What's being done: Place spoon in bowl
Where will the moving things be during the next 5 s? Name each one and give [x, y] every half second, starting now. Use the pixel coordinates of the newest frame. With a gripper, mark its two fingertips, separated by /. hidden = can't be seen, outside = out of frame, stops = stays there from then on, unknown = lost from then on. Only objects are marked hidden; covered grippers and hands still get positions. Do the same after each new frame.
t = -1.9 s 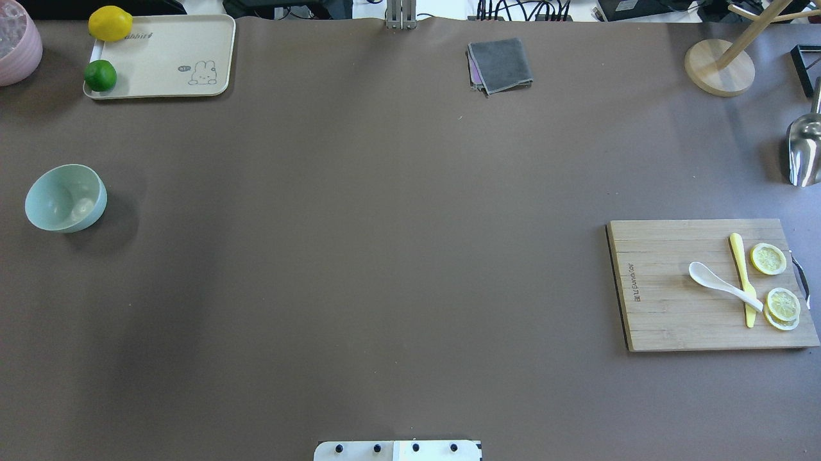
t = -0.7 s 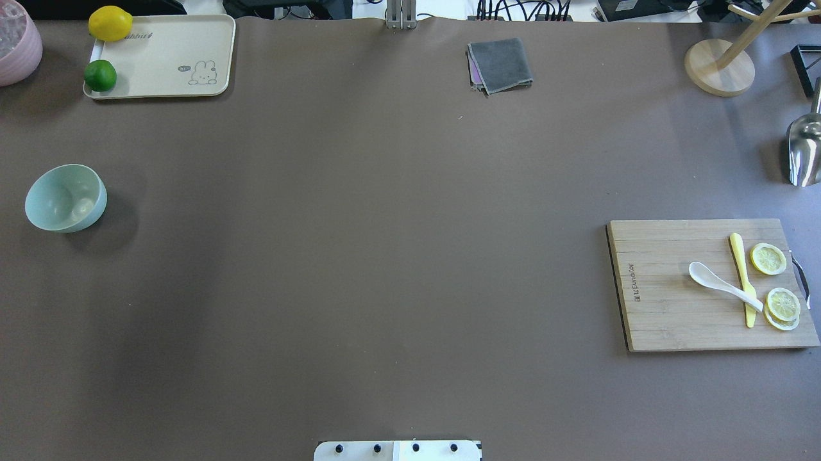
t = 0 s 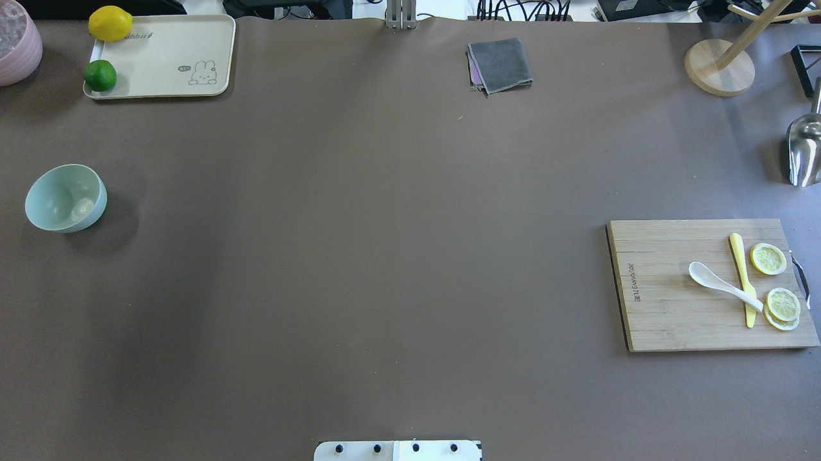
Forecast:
pale green bowl: [65, 199] [65, 199] [65, 199] [65, 199] [65, 199] [65, 199] [65, 199] [65, 199] [66, 199] [75, 200] [172, 171]
robot's left gripper: outside outside outside outside outside outside outside/[29, 170] [14, 178]/[51, 189] [30, 193]/[53, 200] [53, 200]/[55, 200] [110, 138]/[112, 138]

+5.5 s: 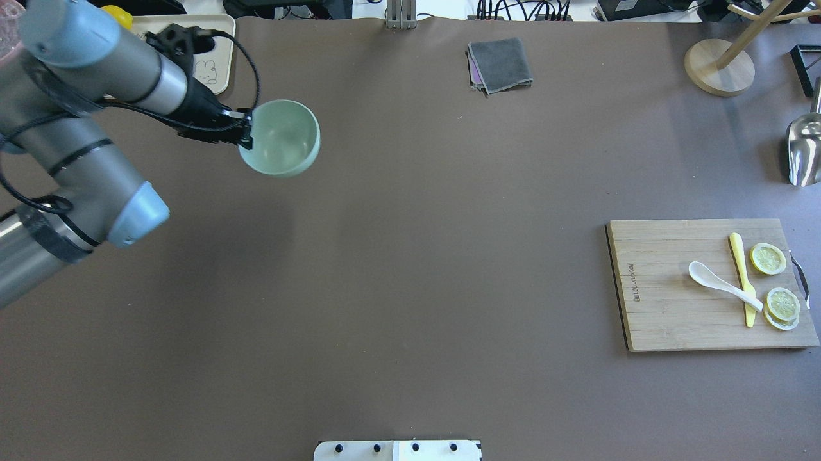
pale green bowl: [280, 138] [362, 209] [381, 224] stops
robot's left gripper: [259, 150]/[262, 150] [330, 217]/[333, 217] [345, 226]/[348, 225] [337, 216]/[367, 215] [303, 176]/[351, 170] [289, 161]/[337, 153] [281, 160]/[329, 152] stops
robot's right gripper: outside outside outside outside [779, 169]/outside [732, 242]/[768, 218] [735, 282]/[761, 250] [722, 299]/[742, 266] [717, 305]/[735, 273] [717, 301]/[728, 282] [718, 294]/[722, 287]

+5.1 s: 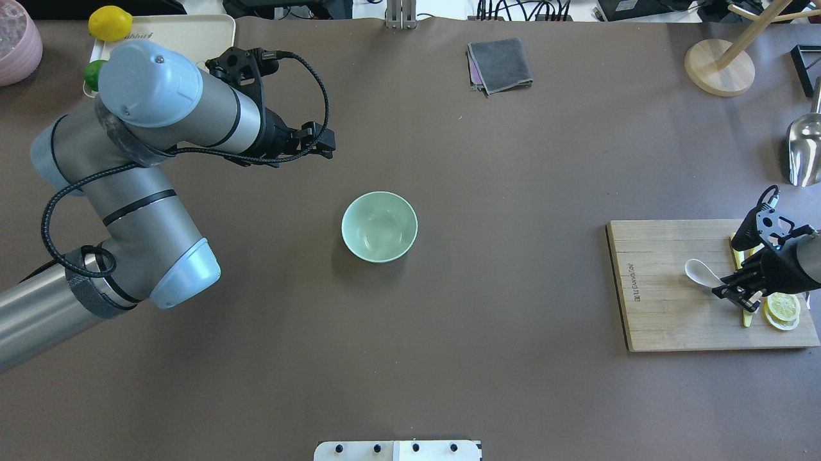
white spoon: [716, 283] [681, 258] [609, 206] [525, 193] [437, 213] [400, 211] [384, 215] [385, 227] [388, 237] stops
robot's left gripper: [279, 160]/[328, 152] [274, 160]/[323, 153] [224, 152]/[272, 152] [135, 117]/[182, 124] [82, 94]/[127, 102] [68, 88]/[114, 96] [56, 85]/[103, 91] [58, 81]/[104, 86] [62, 78]/[108, 83] [63, 76]/[109, 82] [65, 71]/[111, 77]
robot's right gripper: [716, 293]/[720, 286] [691, 272]/[696, 265] [609, 209]/[616, 204] [502, 197]/[512, 194] [434, 223]/[445, 220] [388, 215]/[399, 212] [377, 214]/[388, 211] [382, 225]/[392, 222] [385, 236]/[395, 233] [378, 241]/[403, 235] [440, 174]/[492, 167]

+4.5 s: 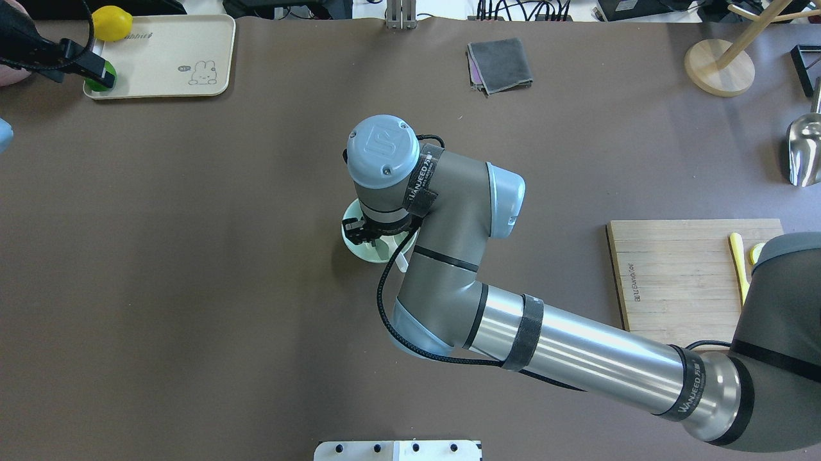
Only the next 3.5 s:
robot's left gripper: [63, 76]/[109, 82] [65, 70]/[111, 77] [60, 61]/[108, 69] [37, 69]/[87, 78] outside outside outside outside
robot's right gripper: [377, 240]/[406, 232] [455, 165]/[506, 158] [612, 83]/[667, 82] [715, 94]/[772, 97] outside outside outside outside

